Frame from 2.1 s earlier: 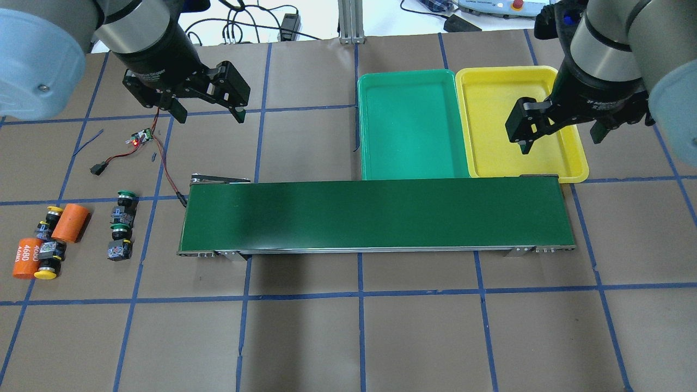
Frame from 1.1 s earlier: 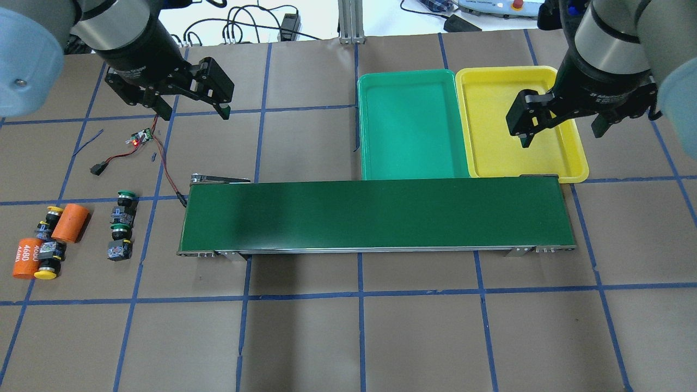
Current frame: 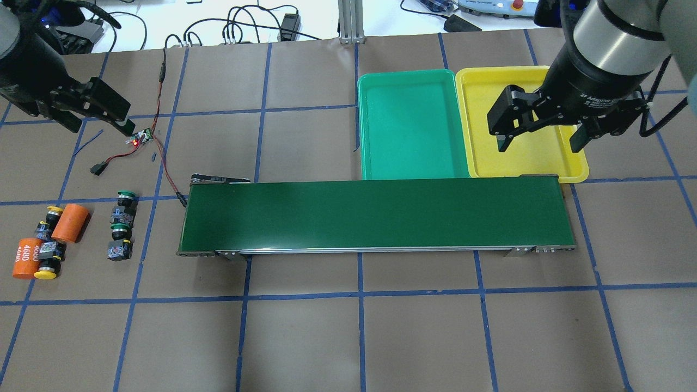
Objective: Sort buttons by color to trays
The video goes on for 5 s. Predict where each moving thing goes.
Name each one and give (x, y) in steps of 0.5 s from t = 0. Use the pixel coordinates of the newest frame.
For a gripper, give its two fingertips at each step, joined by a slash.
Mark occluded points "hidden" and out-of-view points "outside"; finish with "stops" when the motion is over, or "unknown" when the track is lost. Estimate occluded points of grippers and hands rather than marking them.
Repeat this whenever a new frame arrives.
green push button: (124, 208) (124, 208) (124, 208) (124, 208) (124, 208) (139, 199) (156, 190) (177, 184) (217, 197) (258, 210) (266, 209)
robot's left gripper: (83, 127)/(132, 130) (69, 172)/(113, 171) (81, 200)/(122, 200) (98, 208)/(135, 209) (107, 211)/(138, 213) (119, 214)/(132, 215) (129, 198)/(141, 201) (176, 184)/(183, 194) (237, 195)/(239, 209) (244, 193)/(246, 218) (182, 169)/(194, 204)
robot's right gripper: (502, 146)/(569, 147) (505, 147)/(572, 148) (506, 149)/(574, 151) (507, 149)/(575, 151) (507, 150)/(575, 151) (507, 158)/(576, 160) stops

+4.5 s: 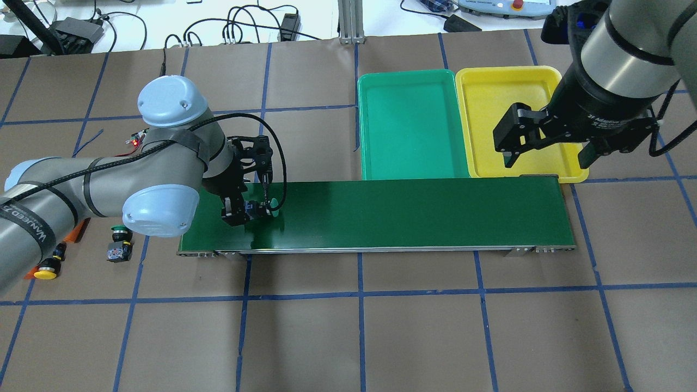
green push button: (259, 210) (266, 209) (273, 209) (280, 209) (286, 209) (291, 208) (299, 208) (307, 208) (315, 208) (321, 208) (328, 208)
green push button: (120, 244) (120, 244) (120, 244) (120, 244) (120, 244) (119, 242) (126, 219) (193, 197) (238, 202) (258, 205) (263, 205)
robot's left gripper: (243, 192)/(246, 218) (180, 169)/(192, 204) (94, 203)/(119, 226) (85, 229)/(120, 229) (106, 252)/(140, 246) (111, 247)/(127, 244) (116, 211)/(130, 213) (185, 198)/(192, 210) (233, 197)/(235, 212) (237, 170)/(245, 204) (212, 152)/(228, 187)
robot's right gripper: (508, 161)/(576, 163) (510, 162)/(578, 164) (508, 161)/(575, 175) (503, 152)/(559, 185) (498, 168)/(541, 209) (491, 166)/(530, 208) (479, 156)/(512, 199) (467, 167)/(499, 211) (460, 175)/(488, 219) (443, 180)/(469, 223) (440, 187)/(465, 229)

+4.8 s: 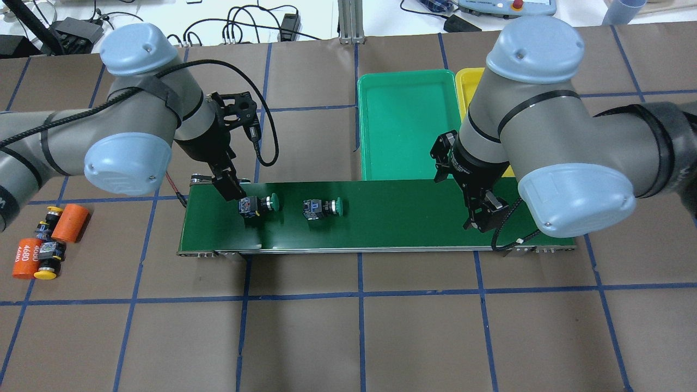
green push button: (325, 208) (332, 208) (340, 208) (347, 208) (355, 207) (362, 207) (370, 207) (377, 207) (384, 207) (391, 207) (397, 207)
green push button: (259, 205) (268, 205) (275, 205) (282, 205) (290, 205) (297, 205) (305, 204) (311, 204) (318, 204) (325, 204) (332, 204)
plain orange cylinder: (71, 222) (71, 222) (71, 222) (71, 222) (71, 222) (71, 222) (72, 222) (74, 223) (77, 220) (81, 215) (86, 211)
robot's left gripper: (226, 152)/(237, 188) (189, 155)/(217, 183) (132, 168)/(173, 175) (56, 198)/(97, 198) (42, 207)/(78, 209) (53, 218)/(86, 222) (59, 226)/(90, 230) (66, 229)/(92, 232) (70, 227)/(87, 229) (74, 221)/(92, 224) (76, 220)/(93, 223)
robot's right gripper: (441, 184)/(467, 226) (437, 191)/(461, 233) (425, 192)/(449, 233) (410, 189)/(428, 229) (410, 185)/(428, 225) (419, 182)/(434, 222) (421, 184)/(431, 224) (420, 177)/(430, 217) (413, 182)/(424, 221) (406, 186)/(417, 224) (398, 190)/(409, 228)

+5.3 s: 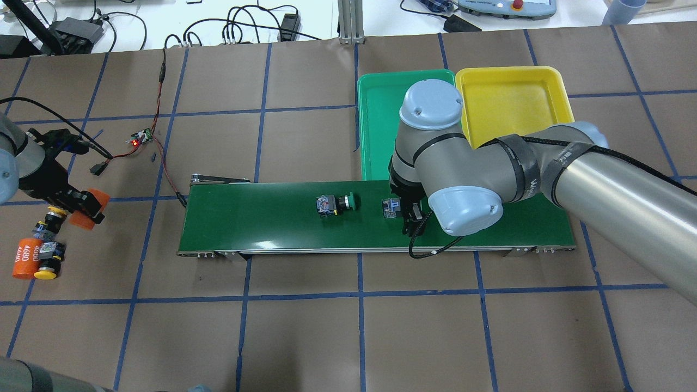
green push button: (402, 207) (408, 204) (413, 199) (420, 167) (425, 141) (422, 136) (418, 131) stops
green push button: (337, 204) (344, 203) (351, 203) (358, 203) (365, 203) (372, 203) (380, 203) (387, 203) (396, 203) (404, 203) (411, 203)
plain orange cylinder: (89, 209) (168, 203) (243, 198) (265, 205) (285, 211) (292, 210) (299, 208) (306, 208) (315, 208) (323, 208) (331, 208)
yellow push button: (48, 222) hidden hidden hidden hidden hidden (48, 222) (48, 222) (48, 222) (45, 220) (62, 211)
robot's left gripper: (84, 214)/(101, 219) (153, 193)/(166, 206) (240, 193)/(243, 212) (269, 186)/(269, 223) (217, 162)/(225, 202) (100, 171)/(125, 202) (32, 201)/(66, 217) (30, 207)/(62, 215) (37, 218)/(64, 225) (42, 222)/(53, 225) (46, 209)/(57, 213)
robot's right gripper: (397, 193)/(407, 230) (398, 198)/(406, 227) (402, 192)/(406, 206) (416, 151)/(422, 164) (411, 139)/(422, 149) (407, 136)/(420, 148) (403, 122)/(432, 150) (422, 122)/(448, 157) (436, 135)/(453, 174) (428, 151)/(441, 190) (425, 174)/(436, 211)

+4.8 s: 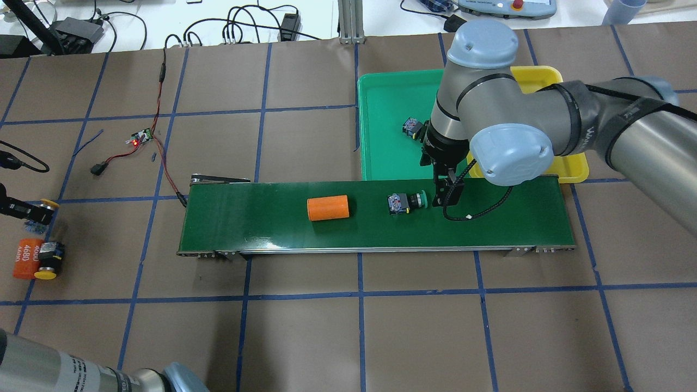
green push button: (408, 203) (416, 203) (423, 203) (429, 203) (435, 205) (438, 198) (440, 176) (434, 149) (419, 140) (411, 153) (407, 155)
plain orange cylinder: (328, 208) (336, 208) (344, 208) (352, 208) (360, 208) (366, 208) (375, 208) (383, 208) (392, 208) (399, 207) (407, 207)
yellow push button: (41, 217) (89, 203) (154, 191) (214, 190) (261, 200) (281, 204) (289, 203) (297, 203) (305, 203) (313, 203) (321, 203)
robot's left gripper: (39, 216)/(50, 219) (75, 201)/(84, 207) (147, 187)/(152, 197) (225, 183)/(227, 195) (276, 193)/(276, 219) (243, 172)/(248, 210) (139, 173)/(158, 203) (49, 218)/(76, 236) (19, 246)/(52, 251) (6, 252)/(39, 253) (12, 255)/(42, 255)
robot's right gripper: (426, 165)/(437, 202) (423, 180)/(434, 216) (420, 186)/(431, 220) (421, 196)/(432, 230) (422, 208)/(432, 233) (424, 199)/(431, 215) (424, 177)/(432, 192) (418, 145)/(427, 160) (403, 139)/(414, 153) (395, 142)/(408, 157) (393, 126)/(418, 155)

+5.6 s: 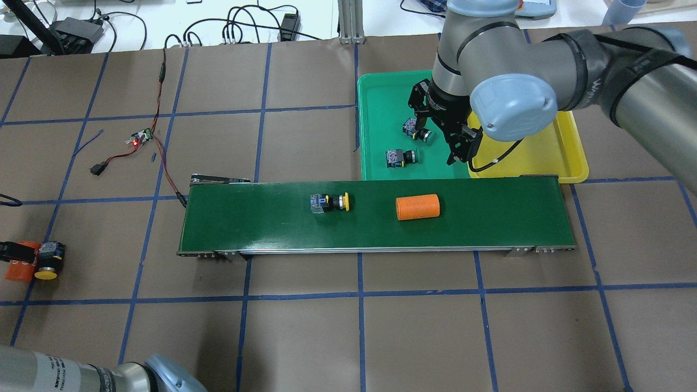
plain orange cylinder: (417, 207) (425, 207) (432, 207) (441, 206) (448, 206) (456, 206) (464, 206) (472, 206) (479, 206) (488, 205) (493, 205)
yellow push button: (330, 203) (337, 203) (344, 203) (353, 202) (360, 202) (368, 202) (375, 201) (381, 201) (387, 201) (395, 201) (400, 201)
orange cylinder with white print: (23, 261) (14, 256) (22, 239) (64, 212) (111, 208) (158, 203) (200, 199) (235, 199) (264, 202) (290, 199) (305, 198)
robot's left gripper: (18, 258)/(37, 258) (5, 251)/(25, 253) (15, 231)/(34, 235) (59, 203)/(77, 208) (105, 197)/(126, 199) (152, 199)/(175, 195) (189, 202)/(211, 191) (228, 204)/(244, 186) (269, 220)/(281, 198) (267, 228)/(284, 195) (207, 216)/(238, 185)
robot's right gripper: (421, 128)/(450, 160) (434, 131)/(461, 167) (431, 136)/(457, 173) (429, 138)/(454, 175) (419, 145)/(442, 182) (419, 156)/(441, 193) (420, 169)/(440, 207) (414, 173)/(432, 211) (411, 177)/(428, 216) (405, 184)/(421, 222) (397, 181)/(411, 219)

